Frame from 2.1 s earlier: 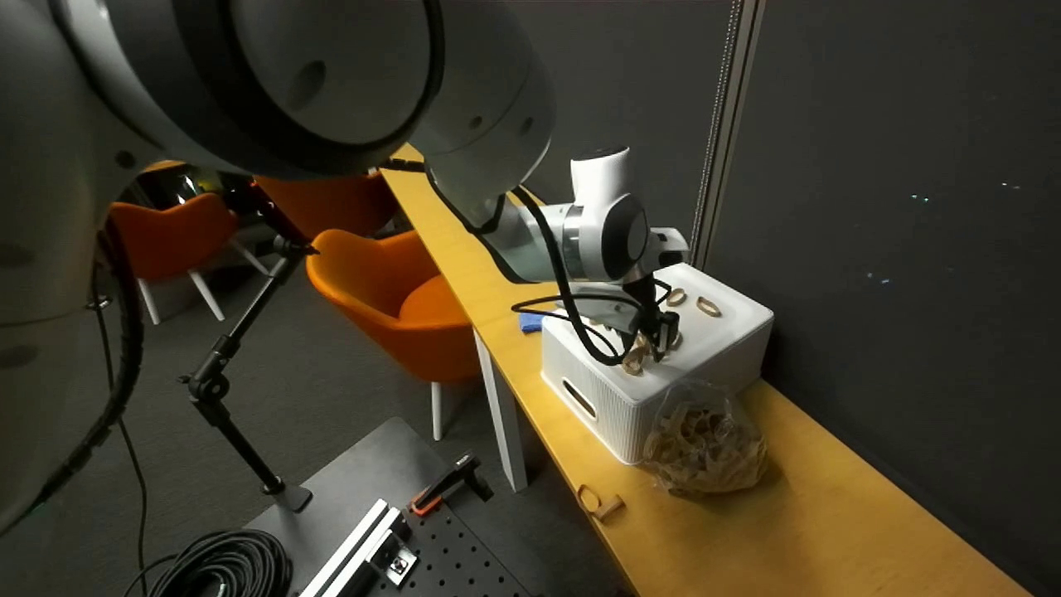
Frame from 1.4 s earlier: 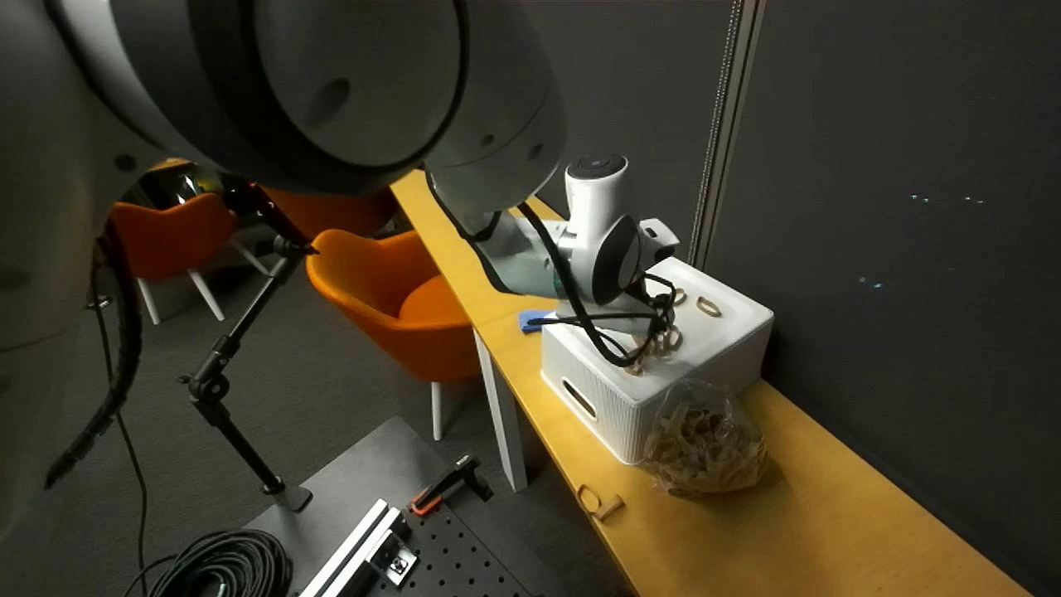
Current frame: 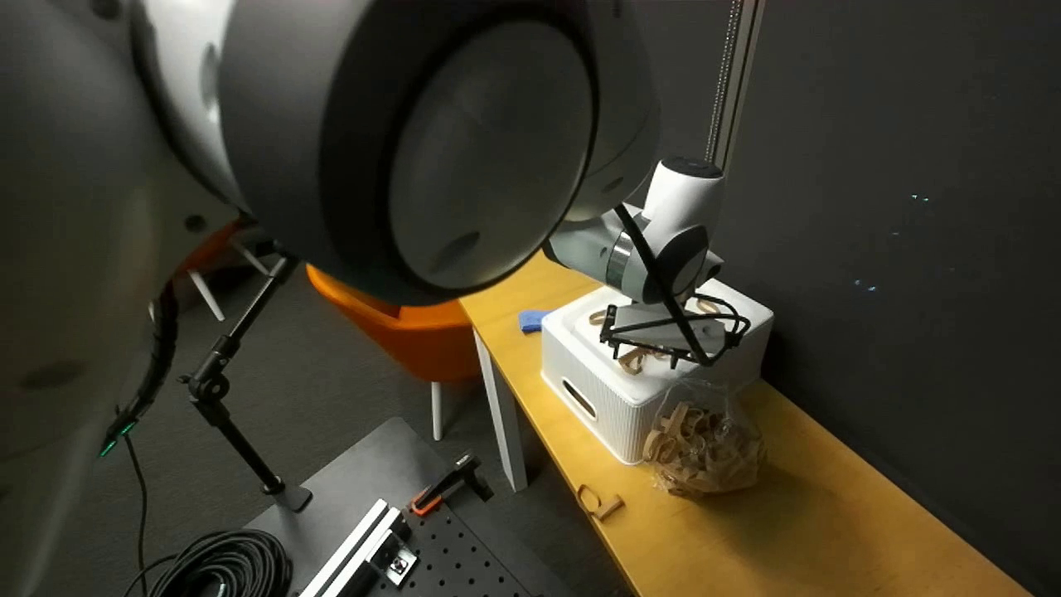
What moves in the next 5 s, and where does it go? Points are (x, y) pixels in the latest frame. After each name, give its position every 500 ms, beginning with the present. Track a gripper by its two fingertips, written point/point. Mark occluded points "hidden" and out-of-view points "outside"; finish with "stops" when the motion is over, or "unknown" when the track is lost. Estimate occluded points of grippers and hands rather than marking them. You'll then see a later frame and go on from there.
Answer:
tan rubber band: (652, 347) (649, 347) (646, 347) (643, 346) (643, 345) (642, 344) (642, 351) (652, 389) (676, 420) (691, 428) (694, 427)
gripper: (670, 365)/(617, 357) (668, 357)/(618, 351) (656, 352)/(632, 350) (650, 347)/(647, 347) (664, 335)/(661, 335) (660, 331)/(657, 330) (659, 352)/(656, 351) (671, 394)/(667, 392) (699, 435)/(695, 432) (699, 421)/(696, 419) (696, 412)/(693, 410)

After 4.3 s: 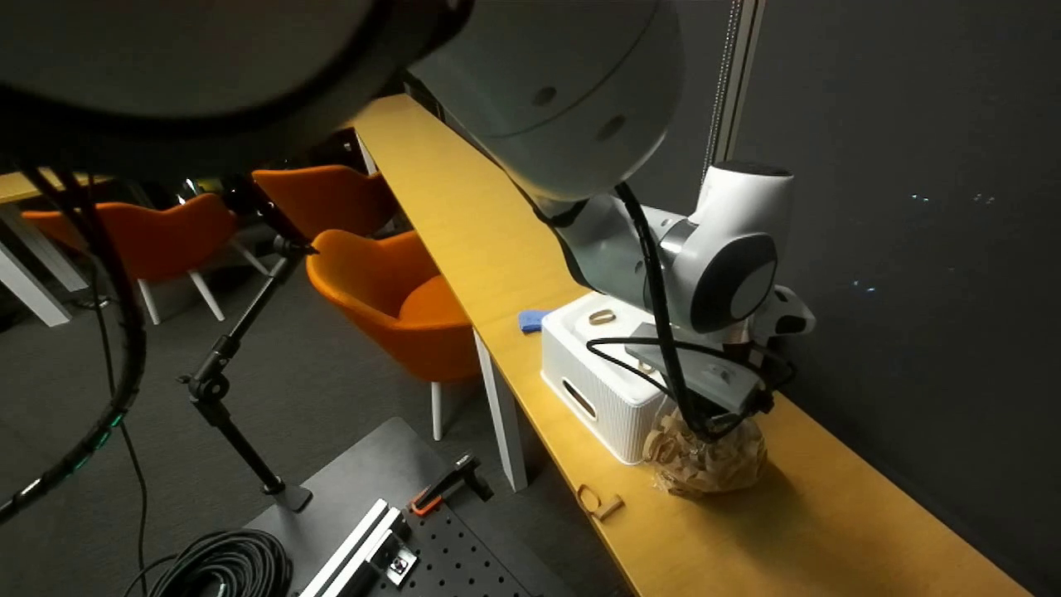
gripper: (700, 431)/(696, 429) (696, 412)/(693, 411) (698, 412)/(694, 410) (705, 416)/(701, 414) (720, 419)/(692, 404) (717, 391)/(663, 364) (722, 359)/(666, 335) (745, 323)/(686, 308) (732, 320)/(679, 308) (720, 315)/(670, 307) (713, 317)/(665, 313)

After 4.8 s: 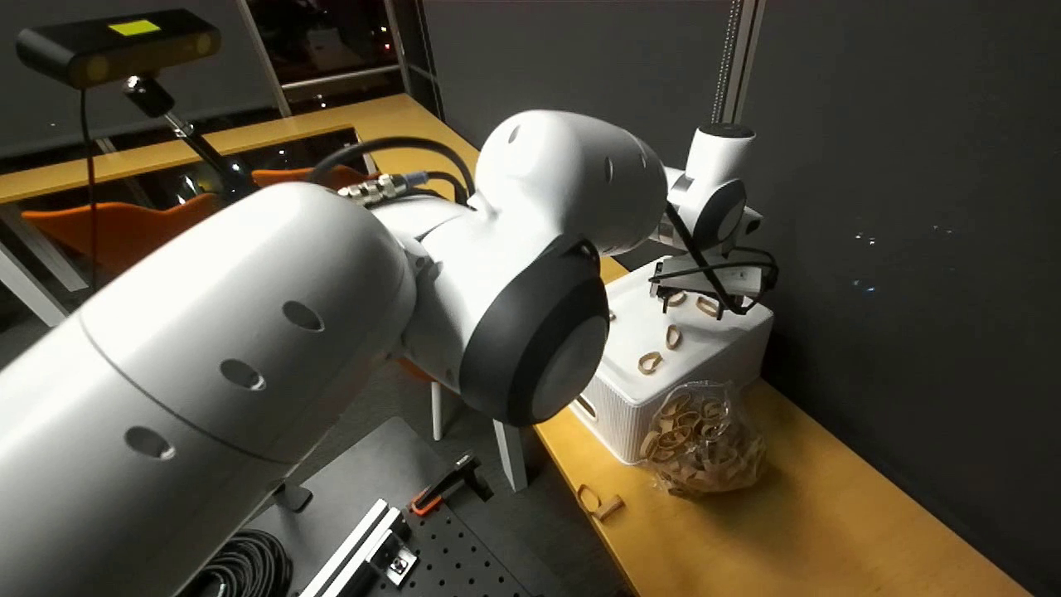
tan rubber band: (676, 297) (676, 297) (676, 297) (677, 297) (679, 298) (681, 298) (686, 300) (689, 293) (692, 282) (701, 282) (703, 291)
gripper: (716, 318)/(667, 312) (707, 312)/(660, 310) (707, 314)/(660, 314) (709, 309)/(662, 312) (708, 305)/(662, 310) (704, 305)/(666, 311) (690, 304)/(678, 306) (687, 297)/(686, 298) (690, 284)/(689, 285) (701, 284)/(700, 284) (724, 283)/(722, 283)

